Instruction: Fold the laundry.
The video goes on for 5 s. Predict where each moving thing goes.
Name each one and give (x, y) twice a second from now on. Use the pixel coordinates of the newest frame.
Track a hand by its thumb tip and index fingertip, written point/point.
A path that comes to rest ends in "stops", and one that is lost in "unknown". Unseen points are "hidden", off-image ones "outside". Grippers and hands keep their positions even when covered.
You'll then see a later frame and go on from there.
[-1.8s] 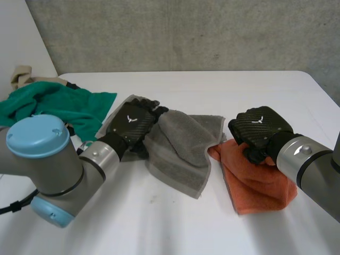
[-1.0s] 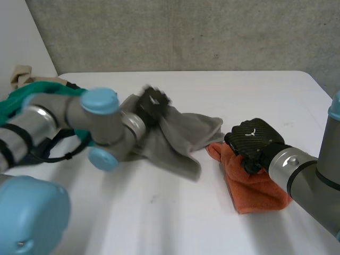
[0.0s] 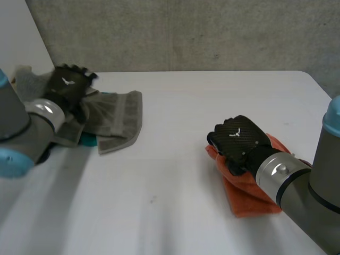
orange towel: (253, 173) (212, 188) (195, 194) (159, 137) (135, 112) (133, 132) (137, 139) (154, 135) (164, 72) (174, 154) (171, 157)
left robot hand: (84, 120)/(96, 77) (93, 161)/(102, 110) (124, 199)/(134, 156) (134, 122)/(142, 95) (125, 83)/(132, 63) (118, 111)/(126, 91) (110, 110)/(116, 89) (114, 121)/(122, 102) (104, 79)/(115, 49) (112, 173)/(127, 128) (116, 185)/(129, 158)
right robot hand: (231, 168)/(217, 150) (227, 157)/(203, 114) (239, 166)/(216, 134) (245, 122)/(231, 96) (208, 123)/(202, 87) (162, 167)/(164, 131) (185, 142)/(182, 127) (237, 108)/(225, 93) (253, 62)/(245, 41) (260, 150)/(249, 134) (259, 154)/(248, 138)

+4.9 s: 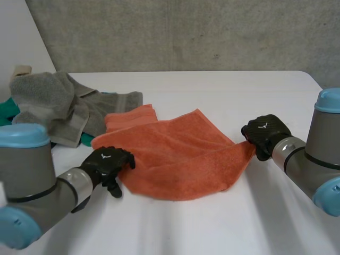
orange towel: (171, 155) (173, 168) (175, 177) (179, 175) (176, 171) (164, 153) (173, 155) (176, 155) (181, 156) (190, 107) (195, 31)
left robot hand: (118, 195)/(132, 166) (106, 147)/(116, 126) (98, 125)/(107, 104) (106, 195)/(124, 154) (110, 180)/(118, 163) (93, 128)/(100, 109) (106, 177)/(119, 145) (103, 172)/(112, 149) (91, 142)/(97, 129) (81, 133)/(91, 119) outside
right robot hand: (259, 157)/(248, 141) (260, 143)/(249, 127) (262, 132)/(251, 117) (267, 133)/(260, 120) (271, 135)/(261, 121) (279, 139)/(267, 125) (266, 144)/(256, 130) (267, 144)/(257, 130) (291, 132)/(278, 118) (315, 123)/(297, 109) outside

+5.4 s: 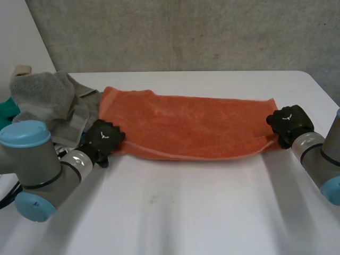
orange towel: (187, 125) (187, 129) (187, 129) (191, 124) (202, 114) (206, 124) (198, 60) (193, 106) (192, 123) stops
left robot hand: (105, 165)/(123, 140) (111, 162)/(123, 130) (111, 160)/(118, 137) (106, 142)/(111, 123) (78, 109)/(83, 94) (101, 94)/(110, 83) (93, 71)/(101, 56) (98, 123)/(106, 104) (101, 140)/(109, 116) (104, 140)/(111, 120) (97, 139)/(101, 125)
right robot hand: (282, 145)/(274, 131) (287, 139)/(280, 125) (289, 138)/(282, 124) (301, 129)/(293, 114) (330, 105)/(320, 89) (316, 97)/(307, 85) (313, 64)/(308, 50) (305, 120)/(299, 106) (303, 135)/(296, 123) (301, 138)/(294, 125) (304, 140)/(297, 128)

